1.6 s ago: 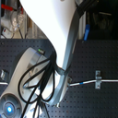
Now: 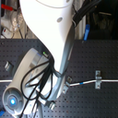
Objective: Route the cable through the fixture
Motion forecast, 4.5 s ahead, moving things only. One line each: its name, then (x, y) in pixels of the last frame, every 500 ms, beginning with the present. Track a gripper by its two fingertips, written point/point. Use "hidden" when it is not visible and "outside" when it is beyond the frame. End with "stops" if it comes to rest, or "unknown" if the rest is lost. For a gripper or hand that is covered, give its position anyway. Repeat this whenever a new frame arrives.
robot gripper: (41, 86)/(39, 89) (40, 85)/(38, 88) (38, 85)/(35, 88) (34, 87)/(31, 89) (33, 88)/(30, 90) (32, 89)/(29, 91) (33, 89)/(30, 91) (33, 89)/(30, 91) (33, 89)/(30, 91) (34, 90)/(31, 92)

